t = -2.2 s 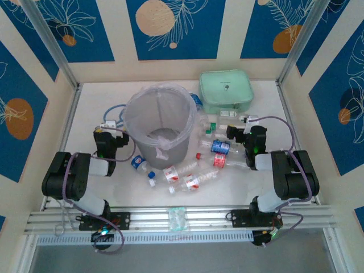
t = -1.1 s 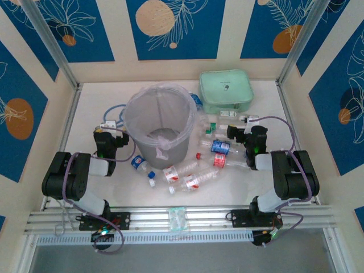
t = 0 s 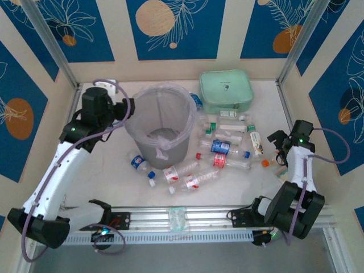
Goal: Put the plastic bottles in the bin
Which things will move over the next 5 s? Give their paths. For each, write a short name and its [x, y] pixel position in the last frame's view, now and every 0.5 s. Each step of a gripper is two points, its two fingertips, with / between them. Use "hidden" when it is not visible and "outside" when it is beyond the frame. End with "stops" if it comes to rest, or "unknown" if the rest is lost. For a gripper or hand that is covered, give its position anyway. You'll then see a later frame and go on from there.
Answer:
orange-capped bottle: [281, 159] [281, 159] [278, 152] [265, 123] [210, 103] [192, 116] [174, 128] [161, 137] stops
robot's left gripper: [112, 100]/[129, 100] [122, 109]/[135, 110] [126, 113]/[137, 114] [127, 113]/[138, 114] stops
robot's right gripper: [274, 141]/[287, 158] [271, 148]/[281, 164] [276, 150]/[280, 156] [264, 118]/[268, 124] [197, 102]/[203, 103] [158, 115]/[165, 113] [156, 134]/[168, 130] [152, 125]/[172, 117] [204, 98]/[224, 96] [202, 112]/[216, 113] [191, 116]/[207, 117]

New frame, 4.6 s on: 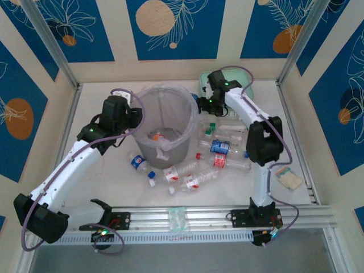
blue-label bottle with white cap: [197, 106] [198, 96] [198, 87] [198, 78] [177, 89] [165, 107] [169, 127] [172, 135] stops
robot's left gripper: [128, 111]/[138, 111] [128, 111]/[139, 111] [128, 111]/[139, 112] [128, 111]/[140, 113] [130, 110]/[142, 113] [128, 109]/[139, 111] [129, 105]/[140, 107] [128, 104]/[139, 106] stops
robot's right gripper: [196, 113]/[211, 114] [191, 115]/[206, 116] [192, 114]/[202, 115] [199, 91]/[210, 92] [191, 100]/[202, 98] [175, 123]/[184, 120] [165, 128]/[179, 123] [172, 108]/[189, 103] [242, 118]/[264, 123] [249, 135]/[265, 143] [251, 137]/[263, 144]

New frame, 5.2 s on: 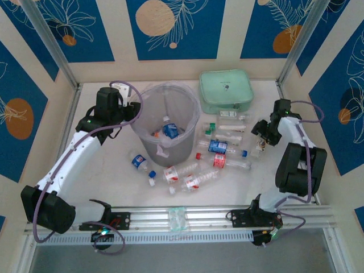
tea bottle with green neck band: [261, 138] [236, 103] [198, 97] [176, 111] [169, 124] [164, 131] [161, 134] stops
robot's right gripper: [256, 134]/[267, 141] [244, 99]/[253, 104] [194, 97]/[203, 96] [169, 106]/[178, 103] [165, 122]/[174, 119] [158, 138]/[171, 133] [154, 127]/[173, 119] [194, 107]/[215, 105] [235, 134]/[252, 149] [235, 158]/[243, 175] [232, 154]/[237, 168]

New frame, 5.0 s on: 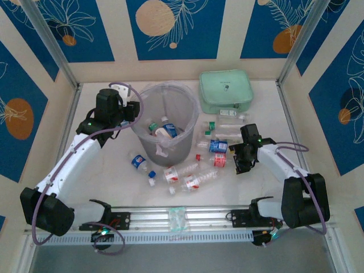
red-capped cola bottle: [225, 161] [225, 160] [237, 140] [242, 112] [202, 75] [166, 110] [173, 120] [176, 120] stops
blue-capped Pepsi bottle: [222, 147] [223, 147] [223, 149] [223, 156] [223, 160] stops
robot's right gripper: [232, 154]/[237, 169] [235, 154]/[238, 164] [249, 139]/[250, 146] [256, 108]/[258, 114] [208, 71]/[214, 71] [167, 106]/[171, 103] [170, 121]/[175, 118] [161, 122]/[178, 111] [193, 96]/[216, 94] [240, 145]/[248, 162] [233, 155]/[237, 174]

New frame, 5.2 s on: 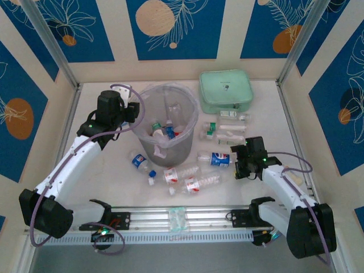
blue-capped Pepsi bottle: [223, 160] [224, 158] [234, 138] [233, 97] [203, 93] [163, 117] [164, 127] stops
robot's right gripper: [233, 152]/[236, 170] [232, 152]/[234, 164] [243, 137]/[245, 147] [256, 89]/[263, 97] [185, 73]/[195, 72] [159, 111]/[167, 106] [158, 122]/[166, 118] [157, 123]/[173, 116] [182, 102]/[202, 98] [218, 135]/[235, 147] [210, 180]/[224, 195]

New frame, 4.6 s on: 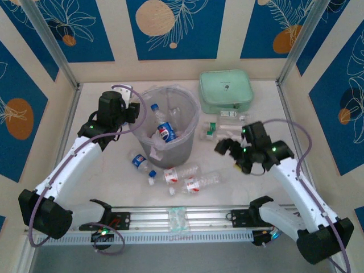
white-capped bottle with red-white label: [196, 184] [196, 184] [196, 184] [196, 186] [205, 179] [195, 153] [185, 126] [175, 100] [170, 123] [171, 126] [172, 127]
robot's right gripper: [218, 151]/[235, 164] [208, 179]/[221, 194] [207, 169]/[216, 183] [206, 171]/[216, 184] [218, 164]/[225, 174] [250, 120]/[260, 127] [223, 64]/[235, 67] [171, 84]/[181, 80] [163, 114]/[171, 110] [160, 120]/[176, 112] [162, 111]/[175, 105]

